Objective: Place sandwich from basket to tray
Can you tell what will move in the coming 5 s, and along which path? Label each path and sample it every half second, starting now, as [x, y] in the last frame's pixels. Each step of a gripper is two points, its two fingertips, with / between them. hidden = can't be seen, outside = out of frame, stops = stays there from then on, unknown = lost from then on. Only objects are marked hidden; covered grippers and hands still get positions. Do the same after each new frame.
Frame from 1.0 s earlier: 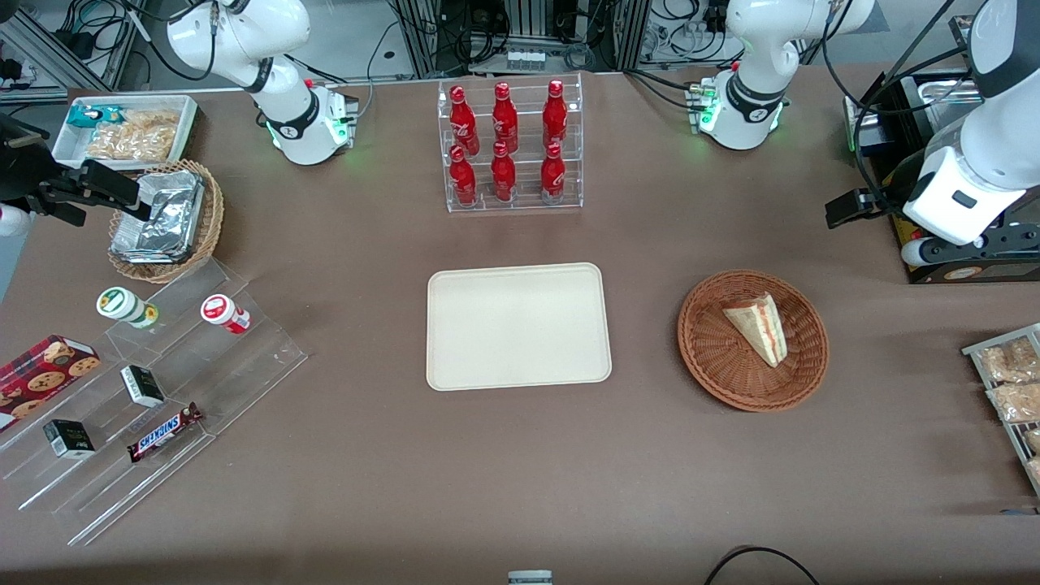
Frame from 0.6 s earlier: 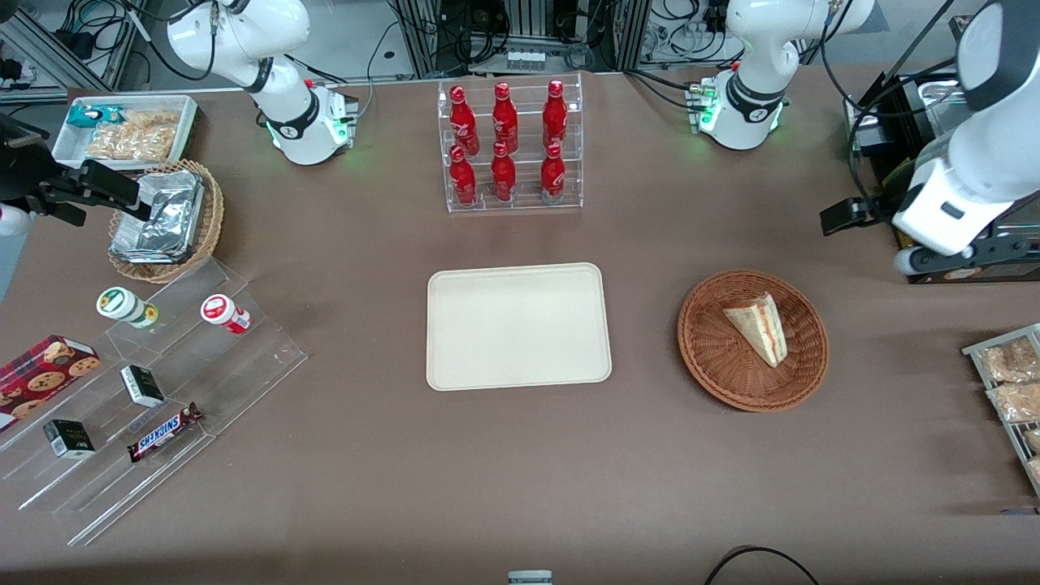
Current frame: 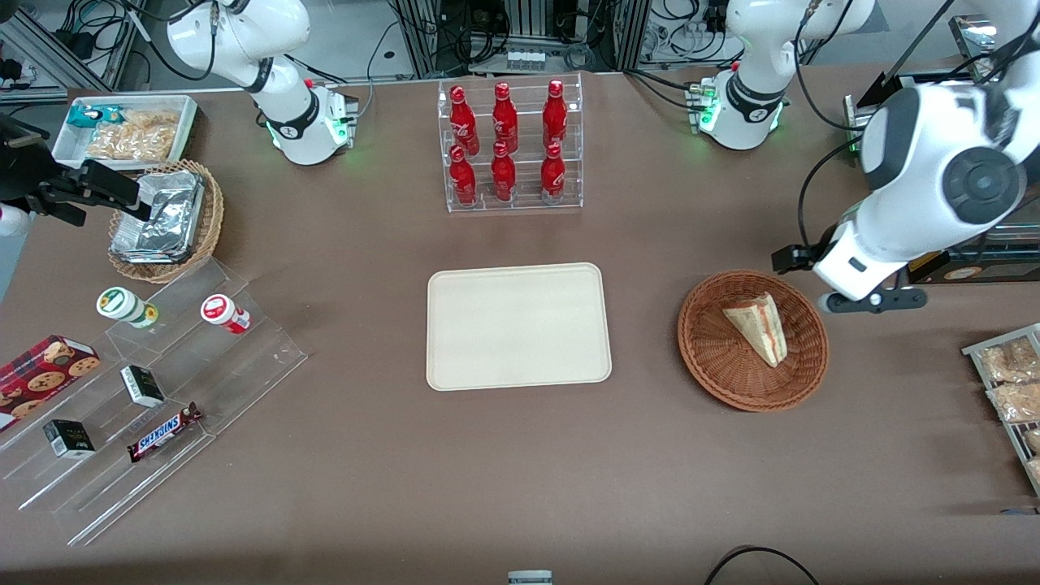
triangular sandwich: [759, 328] [759, 328] [759, 328] [759, 328] [759, 328] [755, 327] [741, 322] [675, 328] [592, 332] [542, 329] [528, 326]
gripper: [783, 268]/[838, 264] [754, 290]/[802, 287] [754, 306]/[796, 288] [753, 318]/[784, 289] [744, 325]/[772, 297] [752, 313]/[762, 305] [757, 302]/[767, 297] [666, 300]/[674, 299] [584, 301]/[592, 299] [535, 303]/[542, 301] [525, 304]/[532, 302]

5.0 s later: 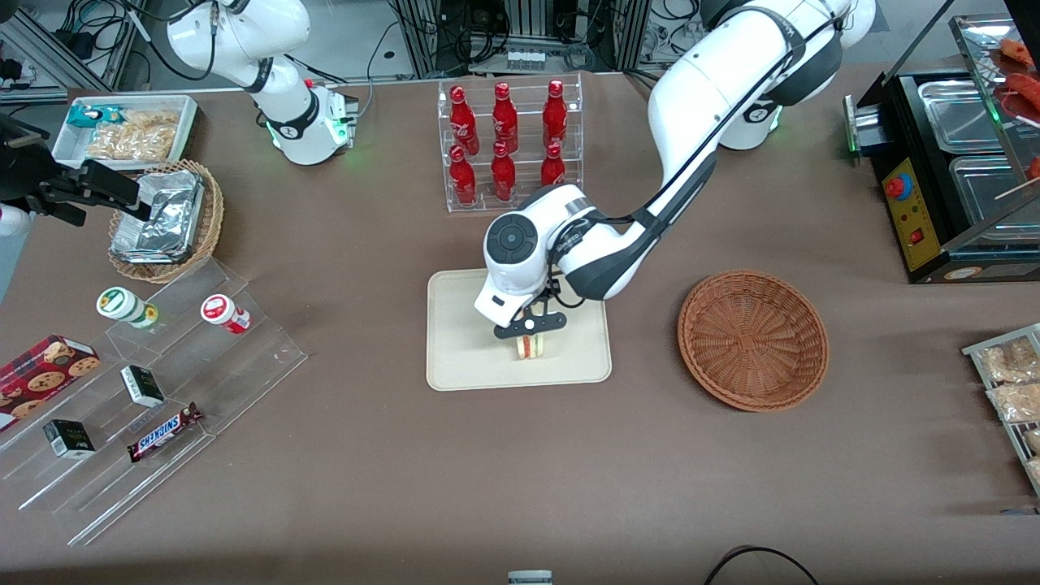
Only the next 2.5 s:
gripper: [526, 304]/[533, 303] [520, 301]/[528, 299] [502, 308]/[534, 300] [549, 308]/[596, 290] [638, 319]/[687, 300] [707, 299]/[761, 285]

